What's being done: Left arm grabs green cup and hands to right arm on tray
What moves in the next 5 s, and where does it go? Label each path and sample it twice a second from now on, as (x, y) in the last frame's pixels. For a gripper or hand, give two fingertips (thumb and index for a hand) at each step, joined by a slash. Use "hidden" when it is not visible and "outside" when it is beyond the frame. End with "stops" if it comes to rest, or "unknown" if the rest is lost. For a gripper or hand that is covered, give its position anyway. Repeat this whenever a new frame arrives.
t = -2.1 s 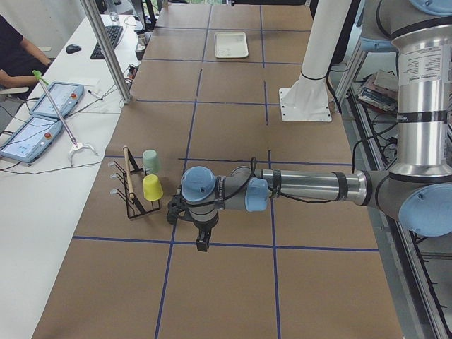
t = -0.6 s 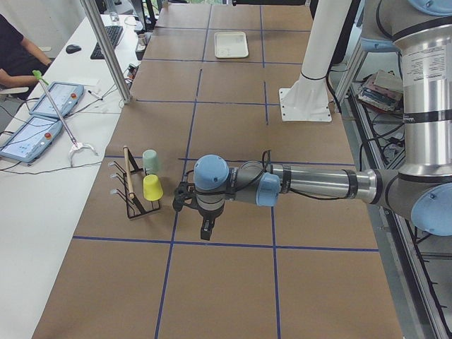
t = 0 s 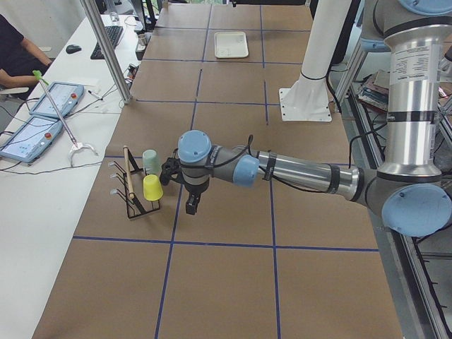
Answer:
pale green cup: (150, 161) (150, 161) (150, 161) (150, 161) (150, 161) (150, 161) (150, 161) (151, 158) (151, 145) (165, 126) (182, 106)
robot's left gripper: (194, 209)/(201, 187) (174, 167)/(180, 148) (158, 155)/(162, 139) (155, 160)/(157, 145) (153, 160)/(155, 145) (151, 165)/(153, 150) (151, 166)/(154, 152) (150, 165)/(152, 154) (150, 150)/(152, 139) (159, 133)/(160, 123) (182, 114)/(183, 103)
robot's right gripper: (234, 7)/(231, 2) (235, 9)/(231, 4) (235, 10)/(231, 5) (235, 11)/(231, 6) (235, 11)/(231, 6) (235, 11)/(231, 6) (235, 11)/(231, 6) (236, 11)/(232, 6) (236, 11)/(233, 7) (236, 13)/(233, 9) (230, 18)/(226, 15)

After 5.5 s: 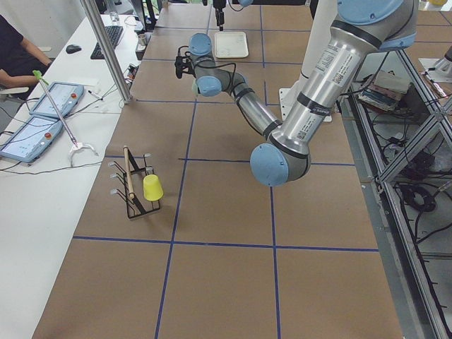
pale green cup: (198, 85) hidden hidden hidden (227, 52) (231, 51) (235, 49) (236, 48) stops
human hand on the left: outside outside outside outside outside outside (5, 12)/(3, 7) (7, 17)/(4, 13) (9, 22)/(6, 19) outside outside
robot's left gripper: (201, 92)/(201, 80) (209, 78)/(209, 64) (215, 70)/(215, 57) (224, 64)/(224, 52) (231, 60)/(229, 48) (235, 59)/(233, 47) (238, 57)/(236, 45) (239, 55)/(237, 43) (241, 54)/(238, 42) stops
robot's right gripper: (222, 31)/(219, 26) (227, 41)/(225, 38) (230, 41)/(230, 44) (227, 31)/(230, 41) (231, 29)/(235, 44) (236, 31)/(239, 45) (236, 32)/(240, 45) (238, 33)/(241, 45) (240, 38)/(241, 43) stops

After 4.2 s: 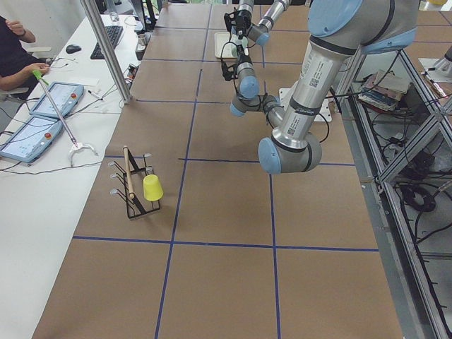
pale green cup: (239, 47) (239, 46) (236, 44) (223, 36) (212, 29) (217, 31) (222, 33) (227, 33) (230, 30) (230, 33) (228, 37)
robot's left gripper: (241, 53)/(238, 42) (241, 54)/(238, 41) (241, 56)/(238, 39) (238, 57)/(234, 41) (221, 68)/(216, 51) (209, 81)/(205, 63) (204, 88)/(199, 71) (201, 91)/(196, 74) stops
robot's right gripper: (241, 40)/(241, 41) (241, 40)/(241, 41) (241, 38)/(241, 39) (230, 34)/(230, 35) (213, 24)/(214, 24) (215, 25)/(215, 25) (221, 30)/(222, 30) (227, 32)/(227, 32) (231, 28)/(231, 28) (235, 34)/(235, 33) (231, 35)/(231, 35)

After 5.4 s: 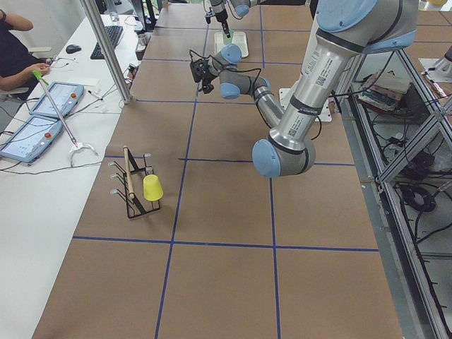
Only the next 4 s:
robot's left gripper: (200, 90)/(195, 73) (200, 90)/(195, 73) (200, 89)/(195, 72) (199, 101)/(198, 86) (184, 127)/(189, 114) (184, 178)/(195, 161) (210, 223)/(218, 199) (224, 231)/(230, 207) (225, 233)/(230, 209)
robot's right gripper: (230, 38)/(230, 37) (230, 40)/(230, 37) (227, 31)/(225, 24) (220, 12)/(220, 6) (219, 2)/outside outside outside outside outside

